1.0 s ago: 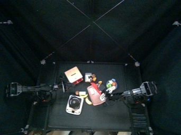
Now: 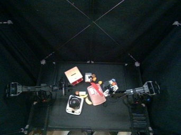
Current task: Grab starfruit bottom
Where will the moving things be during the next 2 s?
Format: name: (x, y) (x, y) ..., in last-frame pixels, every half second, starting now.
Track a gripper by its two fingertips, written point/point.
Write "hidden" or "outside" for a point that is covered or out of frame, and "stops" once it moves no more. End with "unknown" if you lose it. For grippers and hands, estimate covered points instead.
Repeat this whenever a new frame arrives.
right gripper: (105, 94)/(113, 89) (108, 90)/(116, 86) (108, 87)/(116, 84) (108, 87)/(115, 84) (109, 87)/(114, 84)

